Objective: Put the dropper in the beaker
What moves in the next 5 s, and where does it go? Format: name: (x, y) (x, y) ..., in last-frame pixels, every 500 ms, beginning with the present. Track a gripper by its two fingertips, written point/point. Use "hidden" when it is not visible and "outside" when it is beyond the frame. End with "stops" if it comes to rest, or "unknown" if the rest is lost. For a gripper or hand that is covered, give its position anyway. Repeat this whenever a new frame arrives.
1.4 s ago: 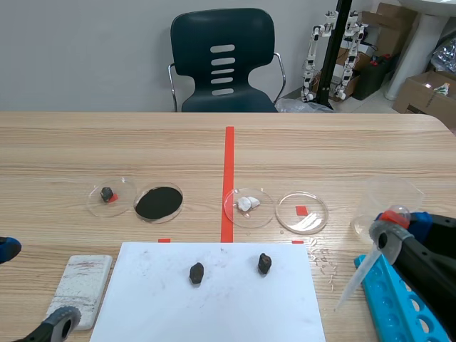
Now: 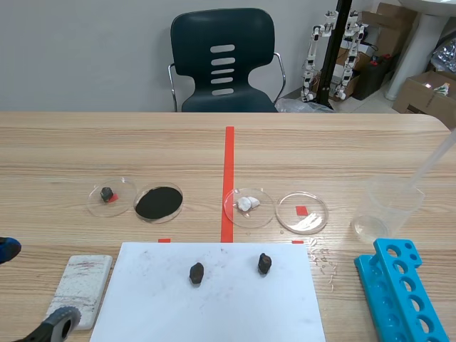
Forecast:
clear plastic dropper with red tape: (440, 152) (442, 135) (428, 141) (404, 185) (394, 186) (383, 188) (375, 190) stops
robot's right gripper: outside outside (447, 112)/(449, 111) (417, 166)/(418, 166) (397, 178)/(428, 170) (378, 184)/(449, 157) stops

